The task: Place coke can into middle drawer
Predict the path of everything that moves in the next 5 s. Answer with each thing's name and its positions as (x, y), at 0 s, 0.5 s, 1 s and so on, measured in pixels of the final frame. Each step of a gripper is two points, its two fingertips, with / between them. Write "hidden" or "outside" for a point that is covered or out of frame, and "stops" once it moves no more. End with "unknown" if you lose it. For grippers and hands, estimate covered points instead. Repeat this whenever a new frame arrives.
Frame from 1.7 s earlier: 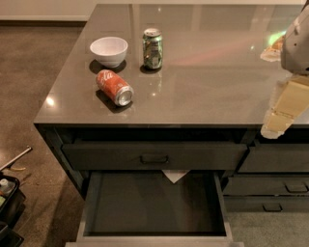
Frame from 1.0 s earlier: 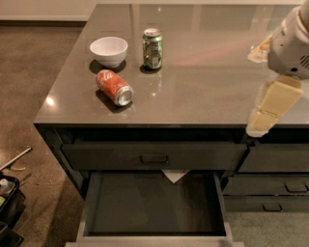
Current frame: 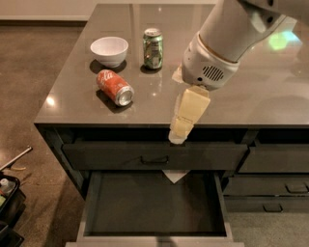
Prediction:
robot gripper: (176, 140)/(174, 77) (176, 144)/(183, 79) (162, 132)/(172, 78) (141, 113)/(151, 75) (135, 108)/(146, 75) (132, 110)/(145, 74) (118, 108)/(134, 71) (107, 106)/(123, 69) (101, 107)/(118, 70) (99, 106)/(115, 73) (103, 99)/(114, 76)

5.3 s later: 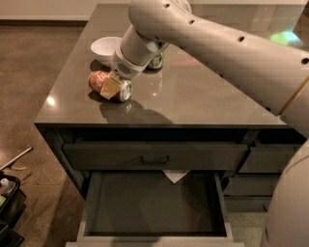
red coke can: (110, 86) (108, 87) (109, 88) (124, 110) (148, 139) (162, 151) (176, 162) (175, 182) (174, 199) (172, 208) (173, 215)
robot gripper: (106, 97)/(114, 79) (105, 97)/(113, 79) (107, 99)/(116, 80) (120, 122)/(132, 97) (141, 154)/(157, 124) (154, 163)/(172, 137) (167, 173)/(187, 151) (167, 191)/(186, 173) (168, 206)/(184, 192) (166, 213)/(182, 204) (168, 218)/(182, 211)

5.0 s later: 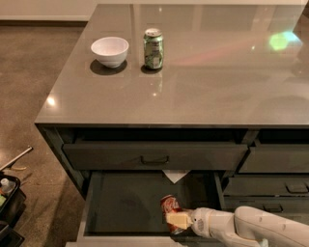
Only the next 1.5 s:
red coke can: (173, 215) (174, 215) (179, 214) (176, 218)
robot gripper: (168, 218)/(182, 211) (169, 218)/(184, 212) (172, 217)/(187, 212) (167, 217)/(190, 212)

